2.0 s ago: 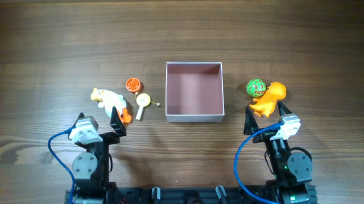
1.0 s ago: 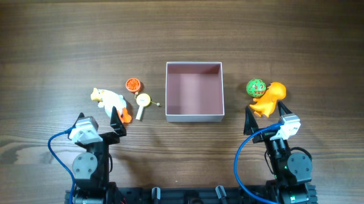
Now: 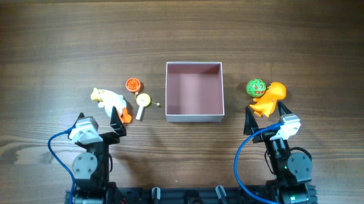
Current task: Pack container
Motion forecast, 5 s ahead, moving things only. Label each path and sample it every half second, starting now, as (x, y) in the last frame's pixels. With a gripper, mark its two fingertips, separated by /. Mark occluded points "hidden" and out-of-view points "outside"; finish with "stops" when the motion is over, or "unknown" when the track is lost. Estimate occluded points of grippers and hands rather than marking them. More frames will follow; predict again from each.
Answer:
robot's right gripper: (249, 107)/(278, 102) (249, 107)/(278, 102) (249, 107)/(278, 102) (249, 107)/(278, 102) (249, 107)/(278, 102) (249, 107)/(278, 102) (249, 107)/(278, 102) (249, 107)/(278, 102) (249, 107)/(278, 102) (268, 92)/(299, 95) (252, 74)/(283, 76)

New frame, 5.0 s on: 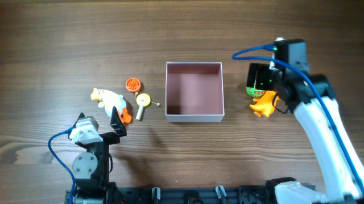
orange dinosaur toy: (269, 99) (269, 99) (269, 99) (269, 99) (270, 106) (263, 80) (199, 88) (204, 88) (208, 93) (210, 93) (213, 92)
robot's right gripper: (252, 74)/(283, 76) (268, 86)/(288, 94) (269, 91)/(289, 100) (266, 93)/(283, 100) (273, 108)/(274, 108) (265, 85)/(266, 85) (201, 87)/(202, 87) (207, 86)/(207, 86) (208, 93)/(209, 93) (202, 98)/(220, 92) (203, 72)/(225, 67)

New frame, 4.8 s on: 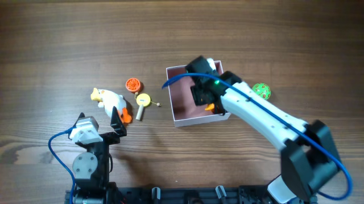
green patterned ball: (260, 92) hidden hidden hidden hidden hidden (258, 93) (248, 75) (215, 63) (183, 81) (179, 82)
robot's right gripper: (200, 92)/(221, 85) (257, 76)/(258, 76) (243, 97)/(243, 97) (233, 104)/(234, 104) (230, 107)/(230, 107) (244, 85)/(272, 88) (249, 89)/(270, 93) (261, 77)/(264, 78) (209, 64)/(212, 63) (182, 84)/(185, 83) (178, 83)/(182, 81)

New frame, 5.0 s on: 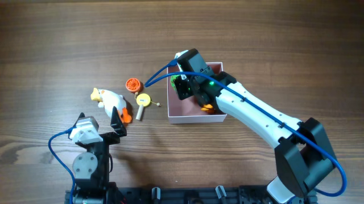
robot's left gripper: (84, 113)/(114, 108) (84, 113)/(114, 108) (84, 113)/(114, 108) (84, 113)/(114, 108) (84, 113)/(114, 108) (84, 113)/(114, 108) (84, 113)/(114, 108) (105, 108)/(132, 111) (84, 120)/(115, 112) (107, 127)/(135, 117) (97, 117)/(125, 105)
robot's right gripper: (178, 83)/(182, 81) (177, 85)/(181, 83) (178, 83)/(183, 81) (169, 86)/(193, 77) (173, 86)/(196, 77) (245, 58)/(278, 62) (266, 61)/(297, 69) stops

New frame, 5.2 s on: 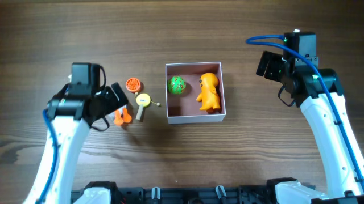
white plush duck: (111, 104) (108, 95) (124, 87) (181, 83) (196, 91) (192, 93) stops
robot's left gripper: (96, 111)/(121, 96) (111, 116)/(122, 110) (117, 84)/(119, 83) (195, 95)/(197, 95) (194, 95)/(196, 95) (181, 95)/(205, 97) (153, 83)/(179, 81) (117, 90)/(138, 86) (127, 110)/(146, 109) (130, 112)/(151, 112) (132, 110)/(153, 110)

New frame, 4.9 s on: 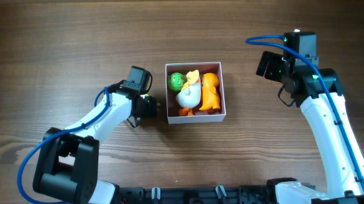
yellow rattle drum: (143, 105) (143, 105) (143, 105) (143, 105) (142, 83) (170, 83) hidden hidden (175, 103) stops
robot's left gripper: (132, 110)/(153, 110) (134, 110)/(151, 111) (136, 111)/(150, 113) (142, 113)/(143, 113) (141, 91)/(142, 91) (173, 94)/(174, 94) (181, 103)/(183, 103) (172, 101)/(189, 101) (126, 83)/(148, 78) (118, 85)/(144, 79) (124, 89)/(148, 85)

